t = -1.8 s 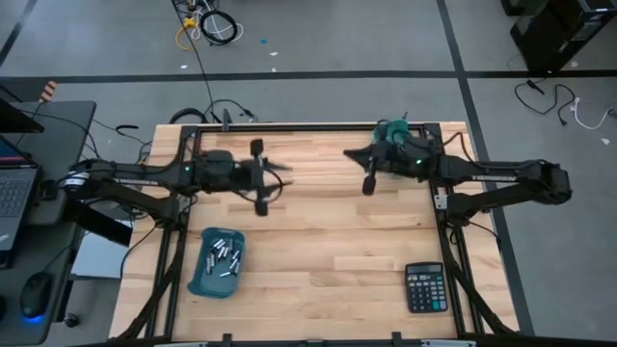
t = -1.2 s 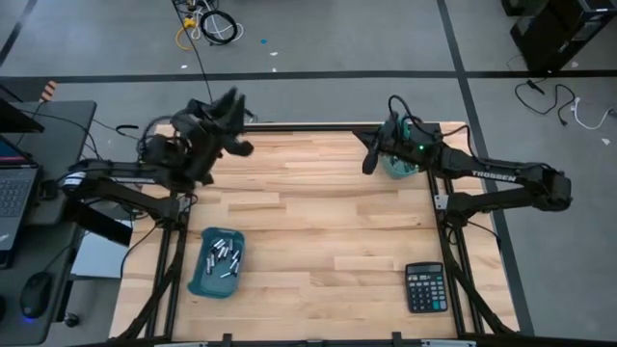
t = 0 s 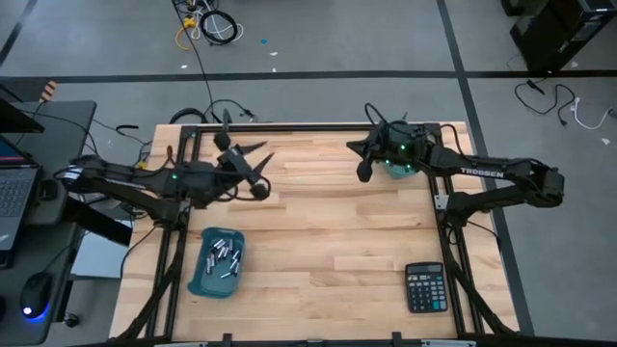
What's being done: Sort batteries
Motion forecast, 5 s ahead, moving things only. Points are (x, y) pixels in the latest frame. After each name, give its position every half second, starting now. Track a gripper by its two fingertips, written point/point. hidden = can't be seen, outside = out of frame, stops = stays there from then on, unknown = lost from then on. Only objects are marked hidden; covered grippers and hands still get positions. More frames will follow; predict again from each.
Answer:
blue tray with silver batteries: (218, 262) (218, 262) (218, 262) (218, 262) (219, 258) (221, 250) (223, 243) stops
robot's left gripper: (267, 141)/(274, 151) (247, 174)/(250, 184) (217, 227)/(217, 227) (220, 240)/(220, 241) (229, 225)/(229, 225) (228, 207)/(228, 207) (232, 227)/(232, 227) (221, 277)/(221, 277) (225, 277)/(225, 278) (232, 240)/(232, 240) (237, 232)/(237, 232)
robot's right gripper: (347, 145)/(347, 145) (365, 144)/(365, 144) (360, 153)/(360, 153) (360, 154)/(360, 154) (360, 154)/(360, 154) (360, 154)/(360, 154) (360, 154)/(360, 154) (360, 155)/(360, 155) (355, 165)/(355, 165) (377, 150)/(377, 150) (394, 152)/(394, 152)

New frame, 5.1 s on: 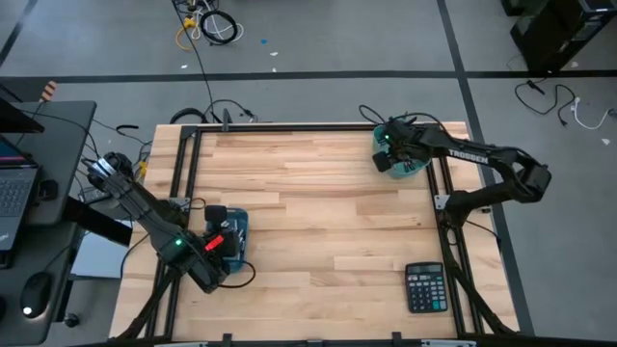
green tray with black batteries: (400, 149) (399, 151) (391, 159) (377, 178) (371, 192) (368, 201) (366, 202) (355, 205) (346, 206) (336, 207) (330, 207)
robot's left gripper: (237, 232)/(237, 232) (238, 233)/(238, 233) (240, 230)/(240, 230) (241, 228)/(241, 228) (242, 227)/(242, 227) (243, 225)/(243, 225) (243, 225)/(243, 225) (244, 223)/(244, 223) (243, 225)/(243, 225) (241, 228)/(241, 228) (246, 222)/(246, 222)
robot's right gripper: (393, 153)/(393, 153) (386, 165)/(386, 165) (374, 175)/(374, 175) (359, 198)/(359, 198) (355, 227)/(355, 227) (380, 191)/(380, 191) (390, 191)/(390, 191) (372, 198)/(372, 198) (366, 204)/(366, 204) (349, 208)/(349, 208) (359, 185)/(359, 185)

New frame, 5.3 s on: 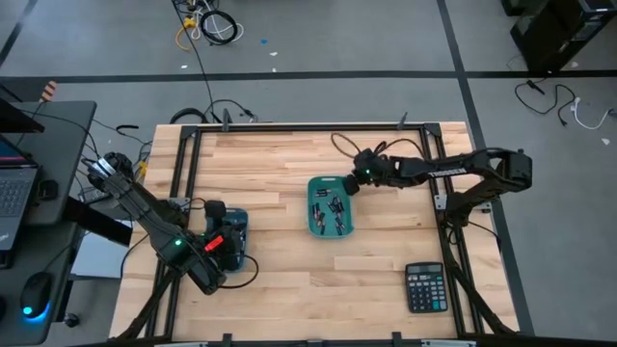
green tray with black batteries: (330, 207) (330, 207) (318, 221) (310, 230) (310, 230) (310, 230) (310, 230) (310, 229) (309, 222) stops
robot's left gripper: (246, 223)/(246, 223) (250, 217)/(250, 217) (250, 217)/(250, 217) (262, 262)/(262, 262) (279, 248)/(279, 248) (279, 243)/(279, 243) (279, 245)/(279, 245) (280, 252)/(280, 252) (280, 220)/(280, 220) (276, 215)/(276, 215) (276, 216)/(276, 216)
robot's right gripper: (353, 172)/(353, 172) (343, 172)/(343, 172) (341, 197)/(341, 197) (342, 219)/(342, 219) (342, 215)/(342, 215) (342, 213)/(342, 213) (342, 209)/(342, 209) (341, 208)/(341, 208) (339, 218)/(339, 218) (339, 231)/(339, 231) (340, 229)/(340, 229)

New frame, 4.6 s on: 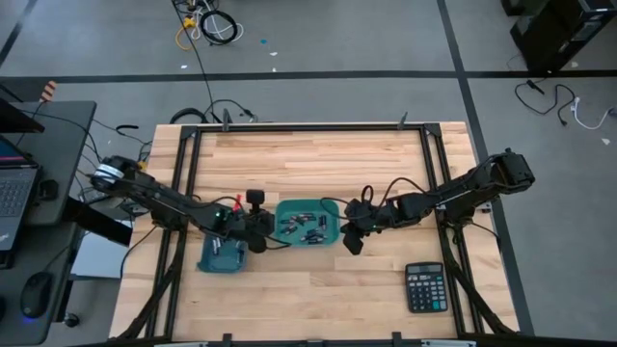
robot's left gripper: (276, 215)/(276, 215) (276, 216)/(276, 216) (270, 212)/(270, 212) (272, 248)/(272, 248) (277, 252)/(277, 252) (281, 245)/(281, 245) (280, 242)/(280, 242) (273, 228)/(273, 228) stops
robot's right gripper: (339, 231)/(339, 231) (340, 229)/(340, 229) (348, 219)/(348, 219) (350, 200)/(350, 200) (341, 178)/(341, 178) (337, 183)/(337, 183) (336, 187)/(336, 187) (334, 204)/(334, 204) (334, 217)/(334, 217) stops

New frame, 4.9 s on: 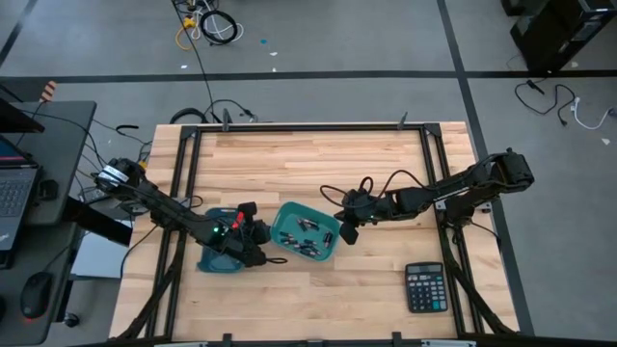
robot's left gripper: (272, 227)/(272, 227) (272, 228)/(272, 228) (272, 227)/(272, 228) (273, 228)/(273, 228) (273, 228)/(273, 228) (276, 232)/(276, 232) (271, 211)/(271, 211) (271, 244)/(271, 244) (273, 259)/(273, 259) (279, 242)/(279, 242) (275, 220)/(275, 220)

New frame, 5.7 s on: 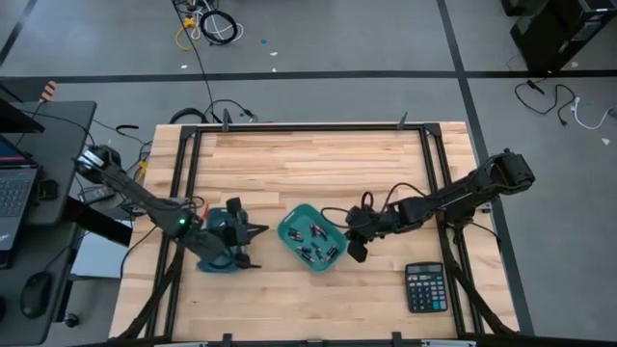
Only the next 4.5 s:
green tray with black batteries: (312, 237) (301, 243) (287, 247) (272, 247) (272, 247) (273, 245) stops
robot's left gripper: (269, 226)/(269, 227) (266, 236)/(266, 236) (266, 234)/(266, 234) (267, 231)/(267, 231) (261, 292)/(261, 292) (257, 277)/(257, 277) (252, 281)/(252, 281) (246, 263)/(246, 263) (244, 247)/(244, 247) (239, 248)/(239, 248)
robot's right gripper: (343, 237)/(343, 237) (329, 245)/(329, 245) (310, 255)/(310, 255) (299, 249)/(299, 249) (308, 264)/(308, 264) (309, 264)/(309, 264) (307, 259)/(307, 259) (300, 239)/(300, 239) (298, 234)/(298, 234) (298, 239)/(298, 239)

